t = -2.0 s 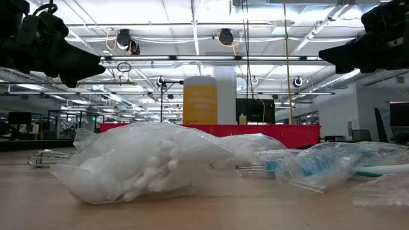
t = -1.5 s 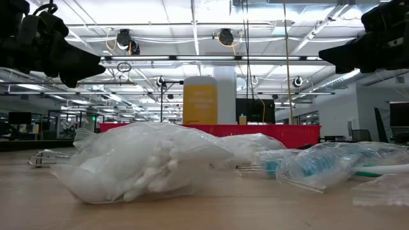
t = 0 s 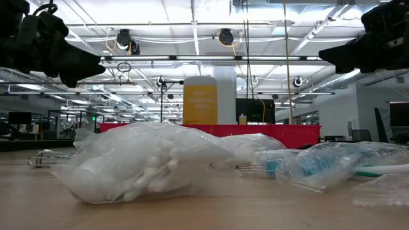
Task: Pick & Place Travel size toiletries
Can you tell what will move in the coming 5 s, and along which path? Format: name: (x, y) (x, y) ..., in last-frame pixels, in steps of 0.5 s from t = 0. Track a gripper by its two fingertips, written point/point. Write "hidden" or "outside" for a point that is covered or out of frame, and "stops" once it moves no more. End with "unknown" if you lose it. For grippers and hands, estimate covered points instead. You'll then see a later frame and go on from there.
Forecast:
robot's right gripper: (321, 72)/(321, 72) (321, 72)/(321, 72) (321, 72)/(321, 72) (321, 72)/(321, 72) (321, 72)/(321, 72) (321, 72)/(321, 72) (321, 72)/(321, 72) (321, 72)/(321, 72) (321, 72)/(321, 72) (320, 45)/(320, 45) (316, 47)/(316, 47)

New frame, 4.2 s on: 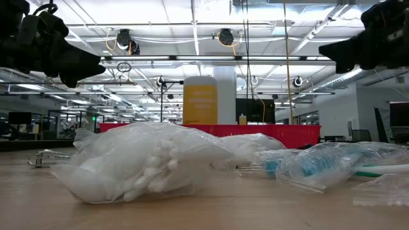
robot's right gripper: (320, 63)/(320, 63) (320, 44)/(320, 45) (317, 48)/(317, 48) (324, 27)/(312, 42) (321, 89)/(302, 96) (331, 158)/(311, 153) (336, 163)/(328, 162) (315, 126)/(312, 126) (270, 73)/(270, 73) (283, 105)/(284, 105) (286, 111)/(289, 111)

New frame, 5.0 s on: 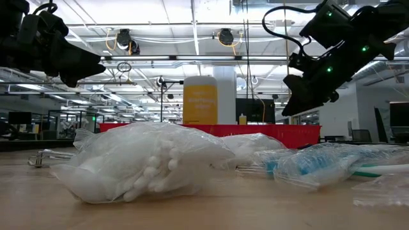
blue disposable razor: hidden hidden hidden hidden hidden hidden hidden (279, 92) (270, 94) hidden hidden
robot's right gripper: (286, 111)/(289, 111) (267, 95)/(270, 98) (310, 114)/(303, 115) (329, 141)/(321, 141) (332, 154)/(324, 152) (332, 161)/(330, 161) (325, 122)/(323, 122) (292, 91)/(292, 91) (292, 111)/(293, 111) stops

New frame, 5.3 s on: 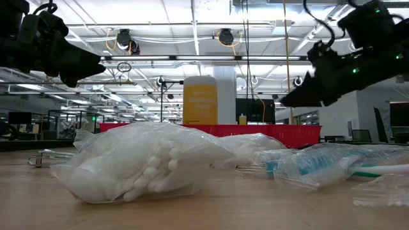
blue disposable razor: hidden hidden hidden hidden hidden hidden hidden (277, 85) (283, 99) (288, 107) hidden
robot's right gripper: (282, 96)/(284, 99) (306, 112)/(299, 115) (296, 142)/(287, 138) (301, 156)/(293, 152) (323, 161)/(314, 159) (320, 161)/(318, 161) (303, 103)/(302, 104) (279, 89)/(280, 89) (295, 103)/(296, 103) (300, 112)/(303, 112) (294, 109)/(298, 109)

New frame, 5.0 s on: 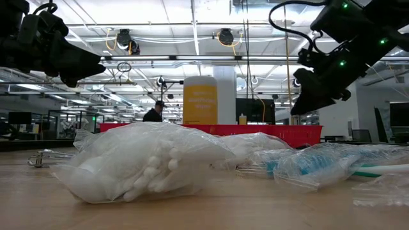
robot's right gripper: (294, 109)/(298, 109) (278, 95)/(281, 97) (284, 104)/(281, 106) (294, 140)/(289, 138) (307, 153)/(300, 152) (314, 127)/(305, 129) (317, 130)/(312, 129) (347, 144)/(336, 147) (372, 133)/(358, 139) (353, 154)/(343, 154) (352, 172)/(346, 169)

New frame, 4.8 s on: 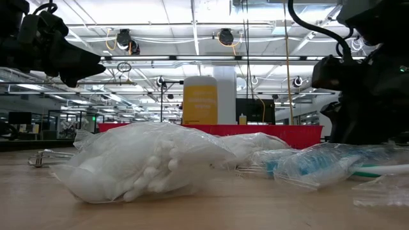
blue disposable razor: hidden hidden hidden hidden (274, 88) (278, 95) (283, 104) hidden hidden hidden hidden
robot's right gripper: (354, 172)/(346, 169) (350, 171)/(348, 170) (323, 121)/(322, 121) (286, 74)/(286, 75) (270, 83)/(270, 83) (278, 98)/(279, 98) (282, 104)/(284, 104) (281, 104)/(284, 105) (282, 95)/(285, 95) (301, 86)/(301, 86) (294, 89)/(294, 90)

